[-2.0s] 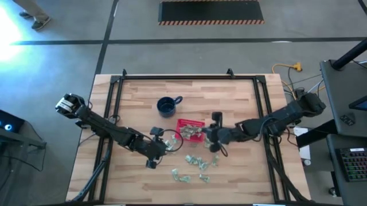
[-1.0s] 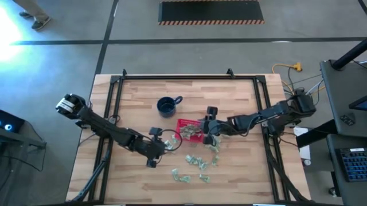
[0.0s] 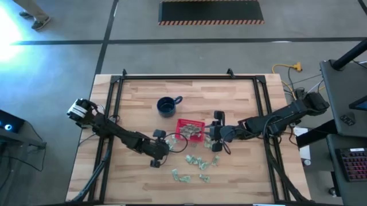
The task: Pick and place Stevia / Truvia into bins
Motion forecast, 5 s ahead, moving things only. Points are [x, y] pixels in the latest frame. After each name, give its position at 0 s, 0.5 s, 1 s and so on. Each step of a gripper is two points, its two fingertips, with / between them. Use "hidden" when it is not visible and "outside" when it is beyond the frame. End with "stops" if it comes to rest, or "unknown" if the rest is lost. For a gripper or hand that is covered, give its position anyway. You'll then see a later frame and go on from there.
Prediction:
green sweetener packet: [170, 148] [170, 148] [171, 148] [169, 154] [167, 151] [167, 151] [168, 153] [169, 153] [179, 140] [187, 129] [187, 130]
robot's left gripper: [168, 148]/[168, 153] [168, 149]/[168, 151] [170, 150]/[170, 151] [166, 154]/[166, 154] [162, 150]/[162, 150] [162, 151]/[162, 151] [164, 153]/[163, 156] [165, 154]/[165, 154] [177, 137]/[177, 137] [181, 128]/[181, 129] [177, 130]/[177, 135]
robot's right gripper: [204, 131]/[204, 128] [204, 131]/[204, 128] [204, 131]/[204, 128] [204, 131]/[204, 128] [204, 131]/[205, 128] [204, 131]/[205, 128] [204, 131]/[205, 128] [205, 131]/[205, 128] [205, 131]/[205, 128] [205, 131]/[205, 128] [217, 140]/[217, 138]

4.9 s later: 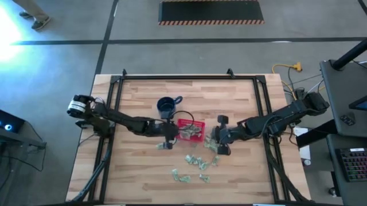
green sweetener packet: hidden [222, 135] [222, 135] [222, 135] [221, 135] [212, 134] [197, 131] [193, 132] stops
robot's left gripper: [179, 128]/[179, 132] [175, 139]/[174, 144] [170, 146]/[169, 152] [170, 148]/[168, 153] [169, 148]/[168, 153] [163, 146]/[162, 151] [159, 142]/[159, 147] [160, 142]/[160, 146] [160, 140]/[159, 145] [162, 142]/[162, 146] [164, 145]/[164, 149]
robot's right gripper: [212, 138]/[212, 135] [224, 138]/[224, 136] [227, 139]/[228, 135] [228, 138]/[229, 134] [228, 136]/[228, 136] [215, 130]/[215, 130] [202, 131]/[202, 131] [196, 131]/[196, 131] [197, 132]/[197, 128] [203, 134]/[203, 129] [205, 136]/[205, 131]

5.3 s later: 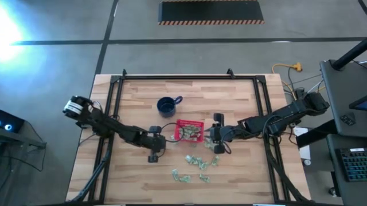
green sweetener packet: hidden [174, 140] [182, 133] [187, 129] stops
green sweetener packet: hidden [213, 134] [213, 134] [213, 134] [213, 134] [213, 134] [213, 134] [212, 133] [210, 132] [205, 130] [200, 128]
robot's left gripper: [164, 147]/[164, 147] [171, 139]/[171, 139] [181, 131]/[181, 131] [183, 128]/[183, 131] [183, 128]/[183, 133] [179, 138]/[179, 144] [170, 151]/[168, 158] [169, 152]/[167, 159] [169, 152]/[167, 159] [169, 152]/[167, 159] [165, 152]/[163, 157]
robot's right gripper: [205, 135]/[205, 132] [213, 133]/[214, 130] [217, 133]/[217, 130] [218, 133]/[218, 131] [216, 134]/[217, 132] [215, 134]/[215, 130] [212, 135]/[213, 130] [212, 133]/[212, 129] [213, 131]/[213, 129] [213, 129]/[213, 129] [210, 127]/[210, 127]

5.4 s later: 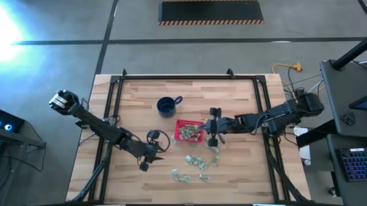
green sweetener packet: [174, 139] [174, 139] [174, 139] [174, 139] [173, 139] [172, 139] [175, 137] [183, 132] [187, 131] stops
robot's left gripper: [165, 152]/[164, 158] [167, 149]/[166, 154] [170, 138]/[170, 143] [173, 135]/[173, 140] [174, 137]/[174, 141] [169, 140]/[169, 140] [172, 139]/[172, 139] [181, 131]/[181, 131] [185, 128]/[185, 129] [180, 128]/[180, 134] [176, 139]/[175, 145]
robot's right gripper: [199, 127]/[199, 127] [195, 129]/[195, 128] [196, 132]/[196, 127] [198, 136]/[198, 131] [199, 136]/[199, 132] [202, 136]/[202, 132] [215, 130]/[216, 127] [219, 131]/[219, 128] [219, 131]/[219, 129] [218, 138]/[219, 135] [218, 142]/[218, 139]

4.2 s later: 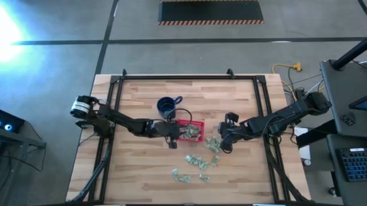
green sweetener packet: [217, 140] [217, 140] [217, 140] [217, 140] [213, 136] [205, 129] [196, 130] stops
robot's left gripper: [185, 126]/[186, 130] [177, 133]/[177, 139] [175, 141]/[175, 148] [175, 142]/[174, 148] [172, 141]/[171, 148] [171, 141]/[170, 147] [170, 145]/[168, 151] [169, 146]/[168, 152] [172, 165]/[169, 171] [176, 173]/[173, 179] [177, 170]/[174, 176]
robot's right gripper: [219, 132]/[219, 129] [219, 141]/[220, 138] [218, 143]/[219, 139] [218, 142]/[219, 141] [220, 138]/[220, 138] [207, 127]/[207, 127] [198, 128]/[198, 128] [197, 128]/[198, 124] [205, 134]/[205, 129] [207, 137]/[207, 132] [207, 137]/[207, 132]

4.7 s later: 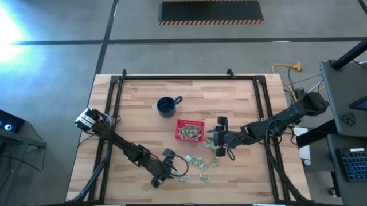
green sweetener packet: [175, 174] [176, 168] [177, 162] [181, 143] [186, 131] stops
green sweetener packet: [213, 140] [213, 140] [213, 140] [213, 140] [213, 140] [213, 140] [213, 140] [213, 140] [213, 138] [209, 130] [199, 126]
robot's left gripper: [177, 172]/[174, 177] [176, 170]/[174, 175] [175, 170]/[175, 170] [180, 140]/[180, 140] [183, 128]/[183, 129] [182, 129]/[182, 135] [180, 138]/[180, 145] [178, 143]/[177, 150] stops
robot's right gripper: [207, 137]/[207, 132] [207, 136]/[207, 132] [208, 136]/[208, 132] [209, 136]/[210, 133] [211, 143]/[211, 140] [215, 143]/[215, 140] [214, 140]/[215, 136] [214, 141]/[215, 136] [216, 138]/[216, 138] [210, 130]/[210, 130] [200, 125]/[200, 125]

